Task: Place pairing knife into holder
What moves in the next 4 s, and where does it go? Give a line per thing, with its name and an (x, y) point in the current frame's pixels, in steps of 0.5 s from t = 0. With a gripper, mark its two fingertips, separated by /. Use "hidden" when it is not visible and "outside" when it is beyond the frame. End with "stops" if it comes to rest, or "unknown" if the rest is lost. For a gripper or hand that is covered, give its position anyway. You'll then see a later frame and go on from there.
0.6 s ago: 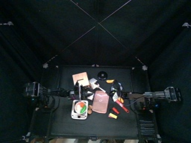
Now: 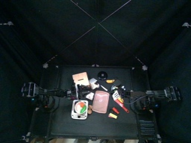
paring knife with black handle: (107, 90) (104, 88) (101, 86) (98, 85) (96, 84) stops
left gripper: (90, 93)/(90, 88) (88, 93)/(89, 87) (85, 93)/(88, 87) (84, 93)/(88, 87) stops
right gripper: (110, 93)/(110, 92) (106, 91)/(106, 89) (102, 88)/(102, 87) (99, 87)/(99, 85) (96, 86)/(97, 84) (96, 86)/(96, 83) (95, 86)/(95, 82) (95, 86)/(94, 82) (95, 87)/(94, 81)

